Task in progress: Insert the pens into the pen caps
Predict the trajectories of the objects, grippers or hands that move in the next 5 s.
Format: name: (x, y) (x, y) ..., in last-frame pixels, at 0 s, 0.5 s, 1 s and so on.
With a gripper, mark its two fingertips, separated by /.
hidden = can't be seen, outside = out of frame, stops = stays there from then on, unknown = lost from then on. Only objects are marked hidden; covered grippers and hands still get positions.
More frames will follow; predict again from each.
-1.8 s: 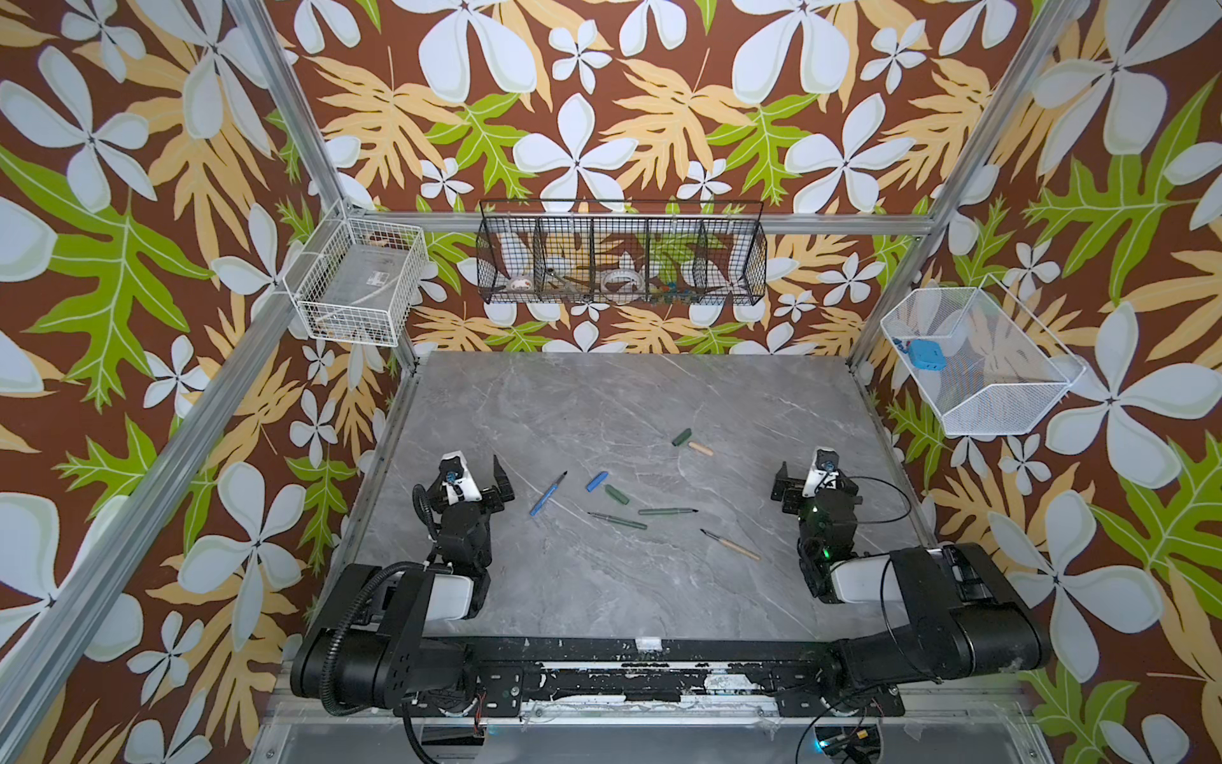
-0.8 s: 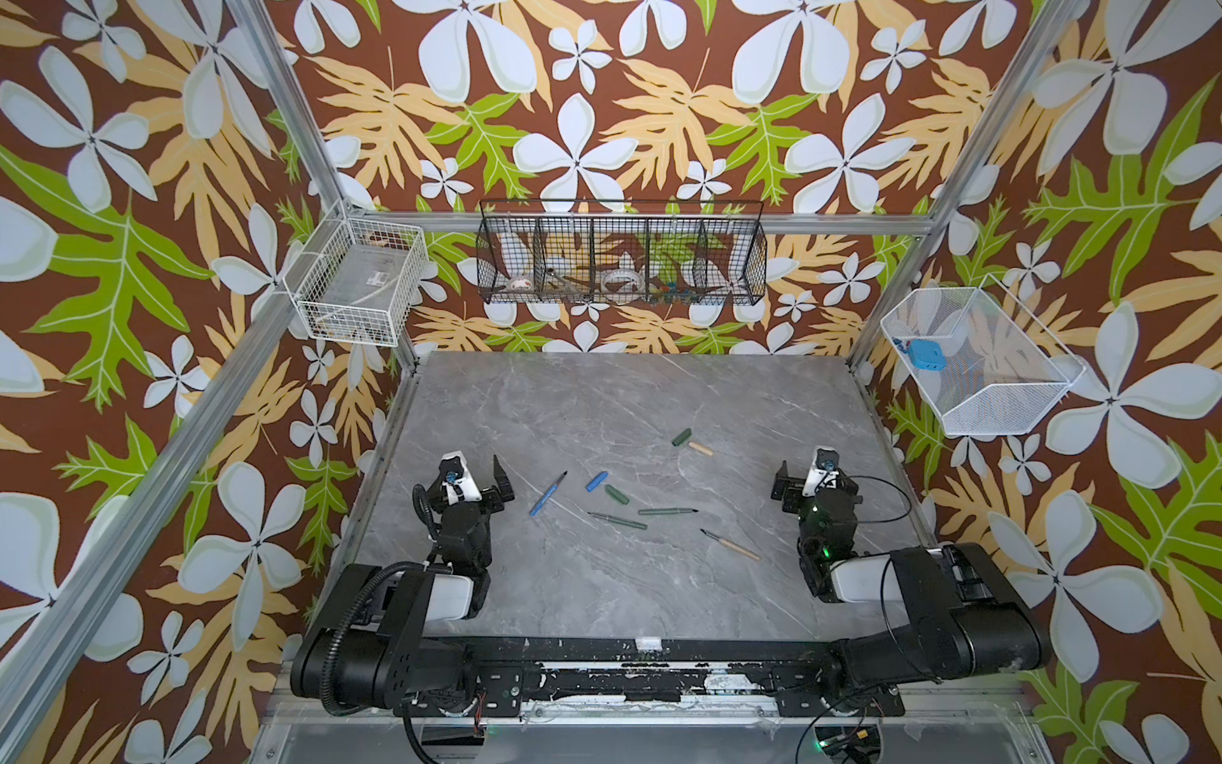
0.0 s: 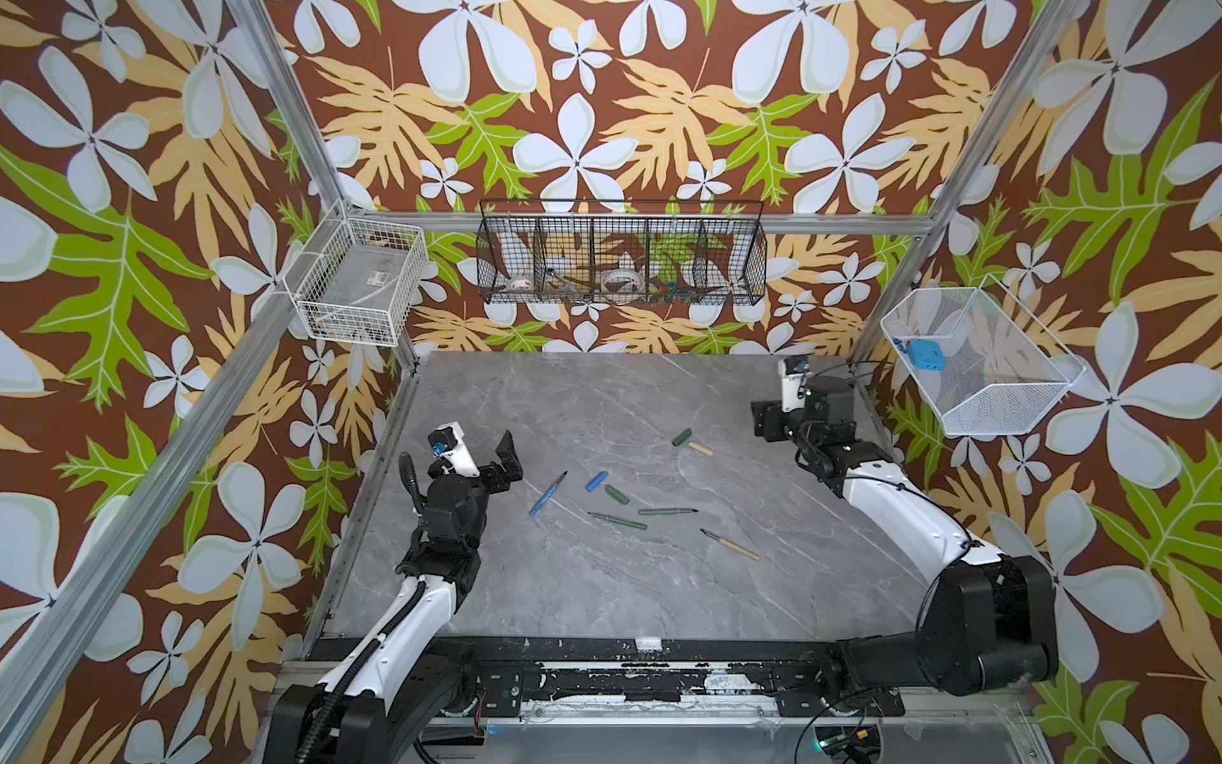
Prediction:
beige pen: (729, 544) (729, 544) (729, 544) (729, 544) (728, 542) (725, 535) (722, 528) (693, 500) (670, 491) (654, 494) (641, 494)
robot's left gripper: (462, 446)/(510, 435) (513, 470)/(556, 470) (556, 467)/(596, 480) (553, 474)/(594, 490) (551, 474)/(592, 489) (550, 473)/(591, 488) (549, 473)/(590, 488) (567, 479)/(603, 499) (593, 488)/(623, 513) (617, 498)/(636, 526) (627, 505)/(639, 526)
robot's right gripper: (751, 406)/(786, 402) (713, 499)/(742, 486) (702, 532)/(725, 516) (704, 546)/(719, 531) (708, 546)/(719, 535) (715, 535)/(721, 530) (715, 519)/(716, 519) (684, 483)/(684, 483) (666, 474)/(667, 474) (661, 475)/(662, 474) (641, 478)/(641, 478)

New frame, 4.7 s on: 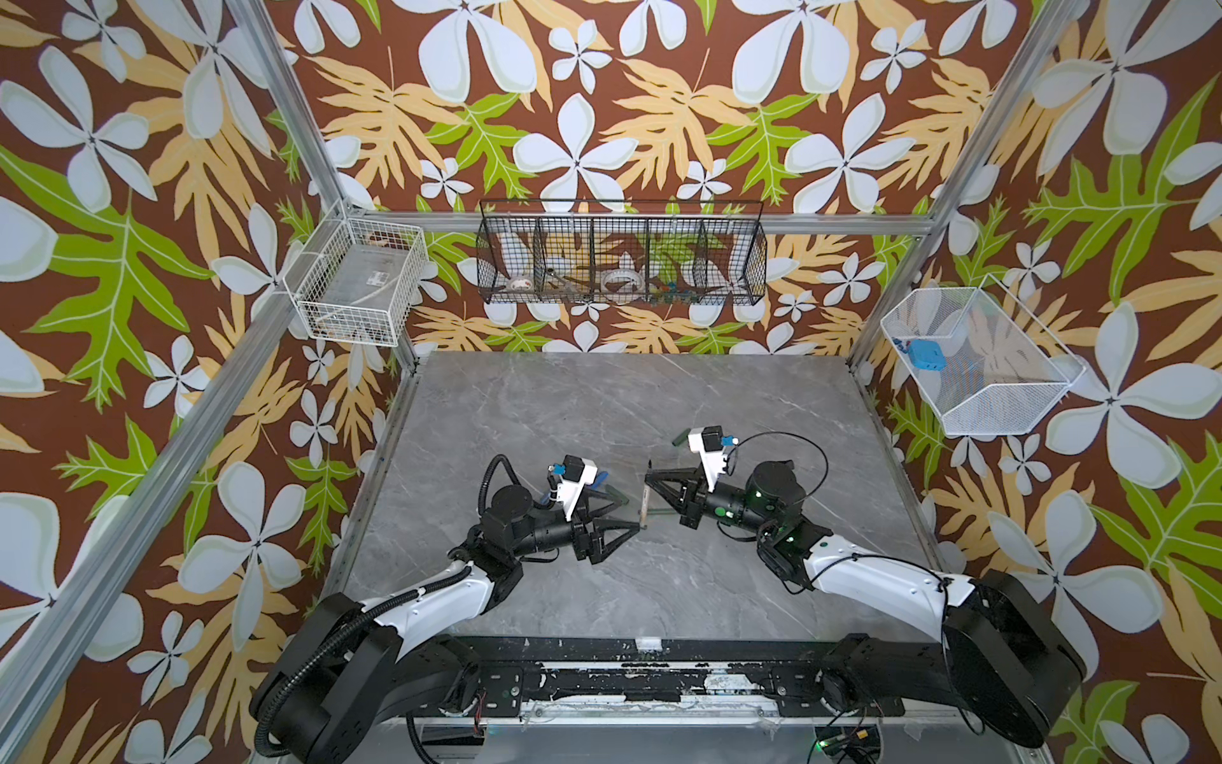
robot's left gripper: (623, 502)/(638, 528) (630, 508)/(642, 528) (636, 514)/(642, 525) (638, 518)/(640, 521) (636, 516)/(638, 519) (643, 519)/(646, 523) (645, 523)/(650, 532) (649, 526)/(651, 531) (649, 527)/(651, 531) (650, 526)/(652, 529) (644, 517)/(647, 520)
robot's right gripper: (647, 477)/(647, 477) (638, 480)/(638, 479) (632, 484)/(632, 483) (632, 484)/(633, 484) (632, 487)/(637, 479) (625, 484)/(627, 480) (631, 489)/(632, 488) (631, 488)/(632, 487) (632, 489)/(632, 488) (631, 490)/(632, 488) (637, 460)/(648, 449)

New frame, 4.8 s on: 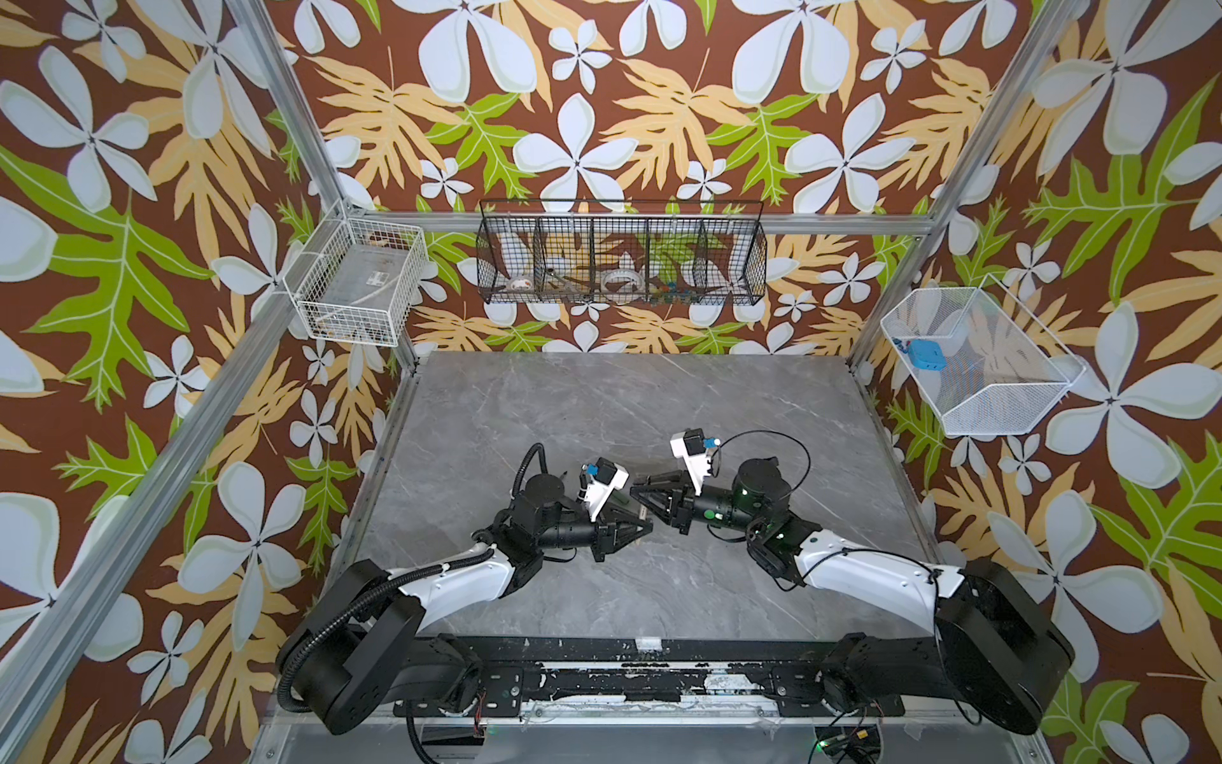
robot's right gripper: (631, 490)/(635, 483) (688, 412)/(712, 406) (684, 437)/(706, 429) (681, 449)/(704, 441) (672, 454)/(693, 446) (667, 460)/(685, 451) (672, 464)/(691, 457) (679, 474)/(700, 464) (683, 479)/(701, 467) stops

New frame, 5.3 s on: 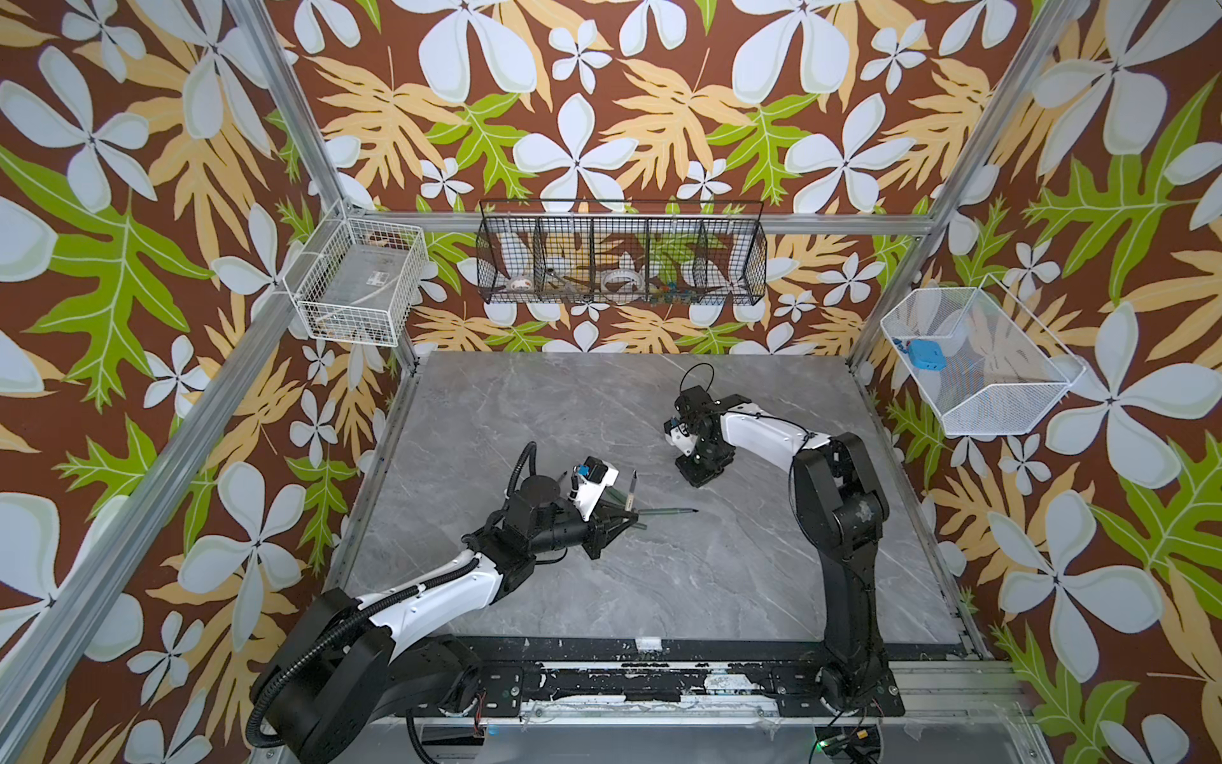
beige pen: (630, 499) (635, 503) (626, 502) (614, 500) (605, 498) stops
beige pen cap: hidden (674, 458) (657, 453) (637, 446) (618, 443) (601, 448) (595, 453) stops
robot's left gripper: (634, 514)/(637, 518) (636, 515)/(639, 519) (634, 519)/(637, 523) (617, 508)/(621, 512) (608, 507)/(612, 511) stops
robot's right gripper: (692, 484)/(697, 480) (682, 472)/(687, 470) (669, 464)/(672, 462) (642, 451)/(645, 447) (618, 453)/(620, 447) (595, 459)/(598, 452) stops

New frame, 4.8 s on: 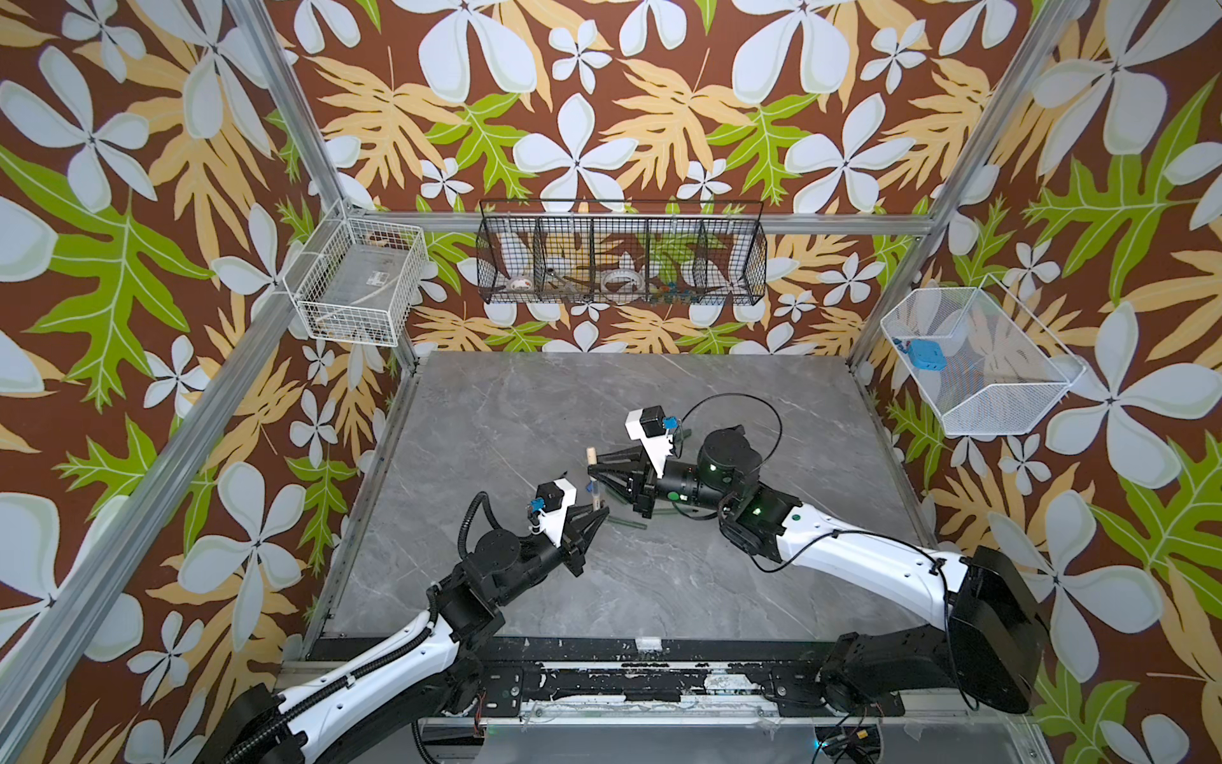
beige pen: (596, 497) (603, 500) (610, 504) stops
beige pen cap: (592, 458) (599, 456) (605, 454) (614, 452) (621, 455) stops
robot's left gripper: (604, 507)/(608, 511) (603, 508)/(608, 512) (615, 515)/(619, 519) (627, 522)/(630, 527) stops
robot's right gripper: (590, 467)/(592, 461) (589, 465)/(592, 459) (595, 449)/(598, 442) (614, 464)/(616, 457) (618, 467)/(620, 460) (615, 474)/(617, 468) (618, 476)/(619, 470) (616, 474)/(618, 468) (616, 483)/(617, 476) (614, 484)/(616, 478) (616, 470)/(617, 464)

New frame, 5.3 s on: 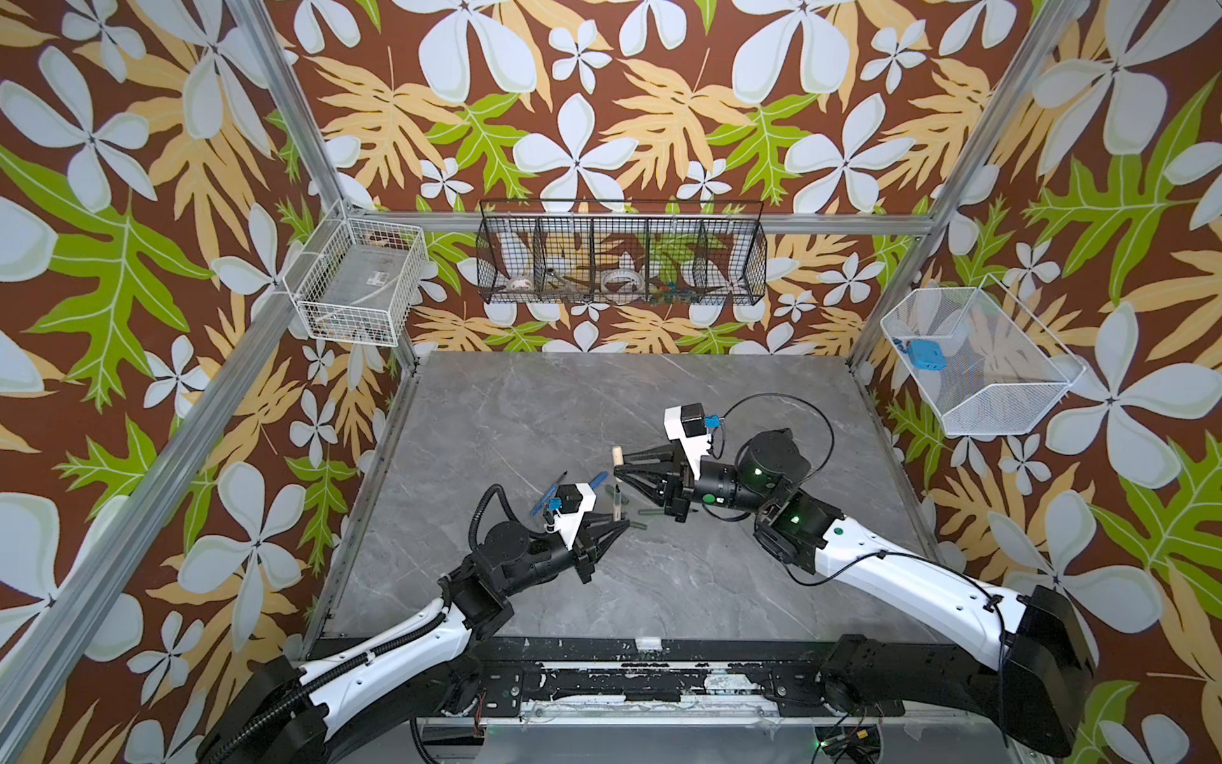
beige pen cap: (617, 458) (616, 464) (615, 471) (617, 472) (617, 475) (615, 479) stops
robot's right gripper: (615, 469)/(617, 462) (609, 473)/(610, 467) (611, 479)/(612, 472) (615, 484)/(616, 478) (613, 485)/(614, 479) (616, 488)/(618, 481) (619, 496)/(626, 478) (622, 484)/(633, 462) (614, 486)/(622, 468) (612, 482)/(615, 473) (613, 474)/(614, 472)

